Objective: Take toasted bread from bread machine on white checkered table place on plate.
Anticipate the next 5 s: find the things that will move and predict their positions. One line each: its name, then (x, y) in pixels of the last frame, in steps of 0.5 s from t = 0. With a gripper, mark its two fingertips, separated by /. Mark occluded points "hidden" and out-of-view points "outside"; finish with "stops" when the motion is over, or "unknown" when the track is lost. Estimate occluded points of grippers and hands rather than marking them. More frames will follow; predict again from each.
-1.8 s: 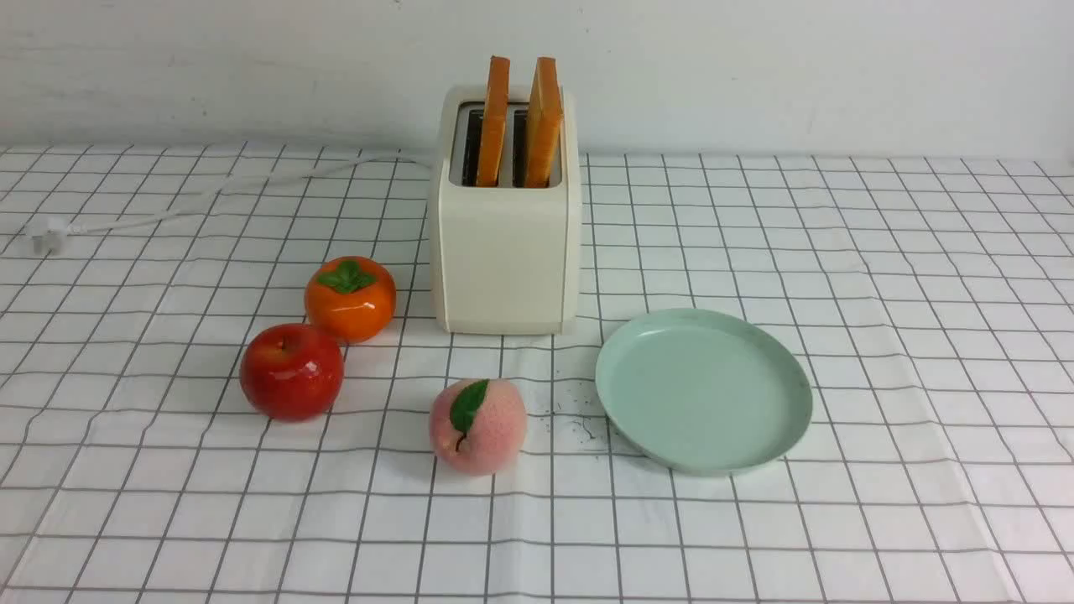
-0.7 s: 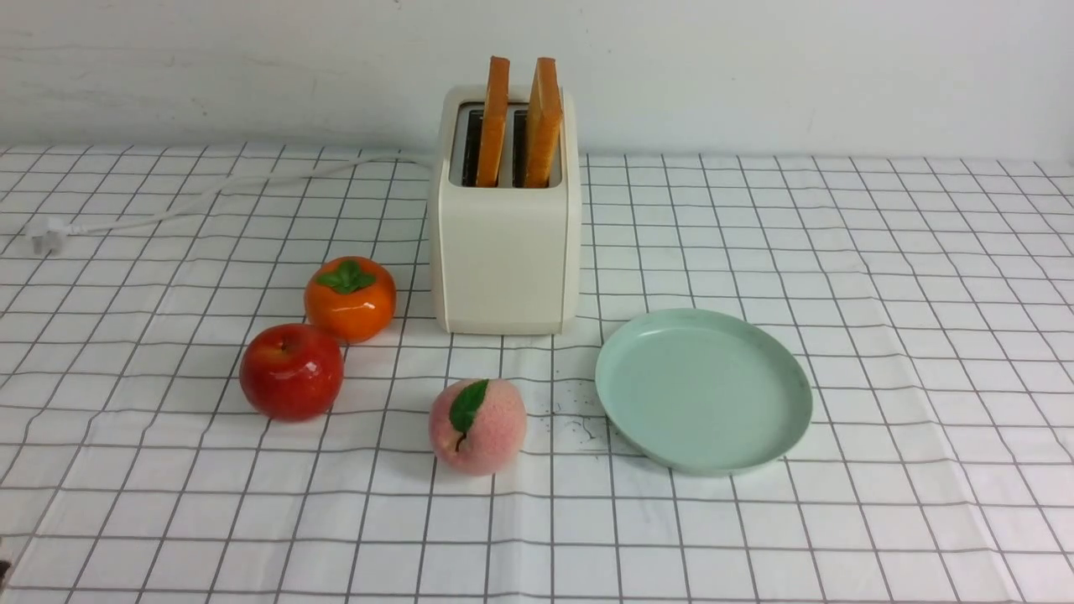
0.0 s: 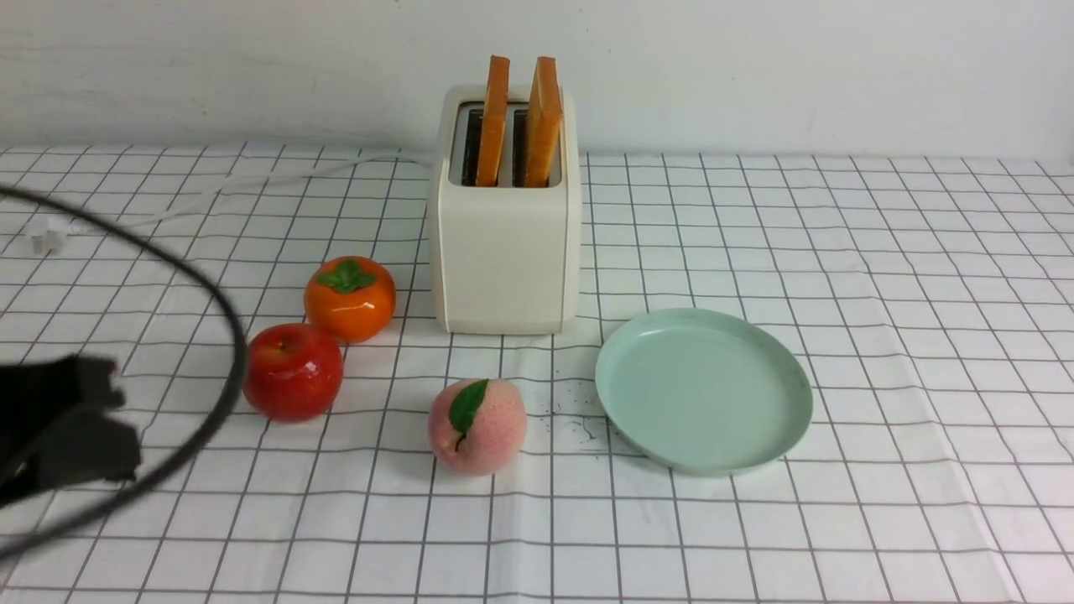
slice of toasted bread: (493, 129) (493, 129) (493, 129) (491, 127) (504, 136) (618, 238) (732, 340) (755, 370) (712, 382) (697, 394) (696, 394)
robot's left gripper: (118, 458)/(118, 458) (443, 169)/(444, 169) (450, 84)/(509, 84) (478, 120)/(528, 123) (468, 18)/(483, 18) (675, 163)/(694, 161) (750, 314)/(765, 315) (750, 320)/(765, 320) (720, 273)/(795, 284) (760, 18)/(779, 19) (528, 202)/(528, 202)

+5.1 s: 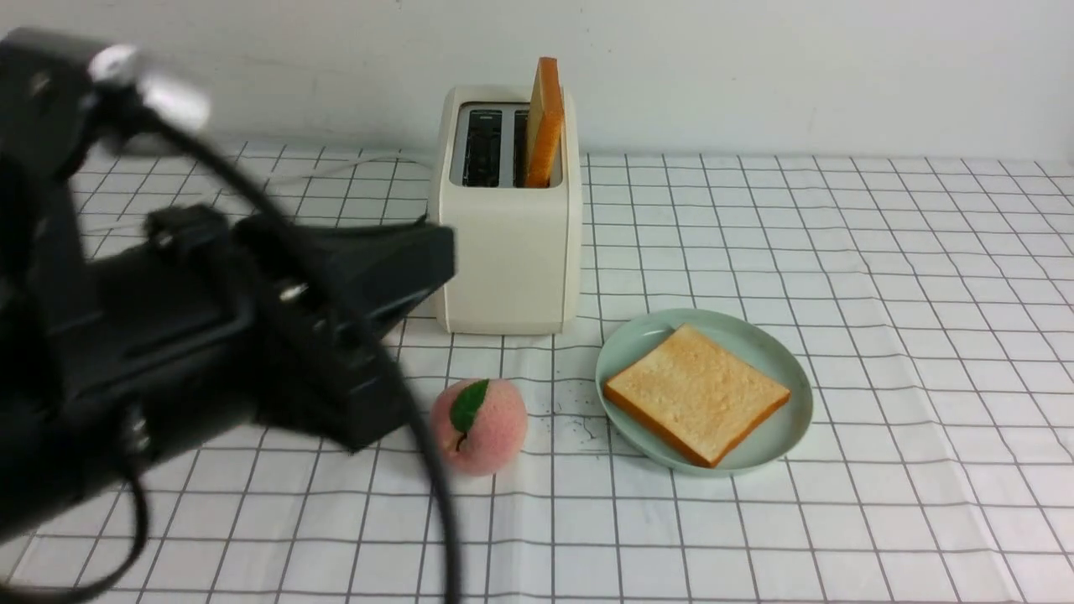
slice of toasted bread: (544, 129) (544, 129) (544, 129) (544, 129) (544, 129) (547, 104) (779, 79) (787, 361) (685, 329) (698, 359) (705, 384)
robot's left gripper: (443, 248)/(443, 248) (269, 389)/(269, 389) (278, 397)/(278, 397) (277, 397)/(277, 397) (277, 396)/(277, 396) (285, 405)/(286, 405) (292, 411)/(292, 411) (293, 413)/(294, 413) (294, 414)/(295, 414) (294, 414)/(295, 414) (284, 411)/(284, 411)
robot's right gripper: outside outside (805, 266)/(822, 265) (554, 111)/(584, 109) (526, 106)/(581, 107) (551, 58)/(567, 59) outside (783, 323)/(797, 324) (718, 294)/(727, 300) (730, 332)/(760, 342) (956, 315)/(984, 317)

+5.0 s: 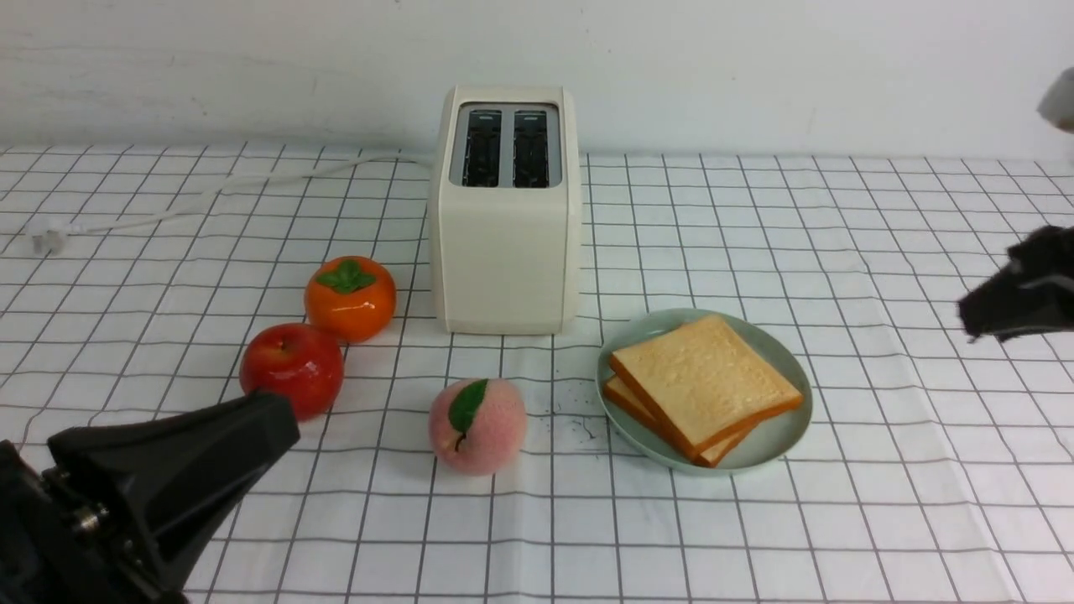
robot's left gripper: (284, 411)/(284, 411) (171, 501)/(171, 502) (174, 509)/(176, 510) (173, 509)/(177, 511) (174, 511)/(179, 513) (172, 512)/(178, 514) (169, 512)/(174, 513) (177, 504)/(185, 509) (57, 475)/(69, 478) outside outside
robot's right gripper: (956, 315)/(984, 317) outside outside outside outside outside outside outside stops

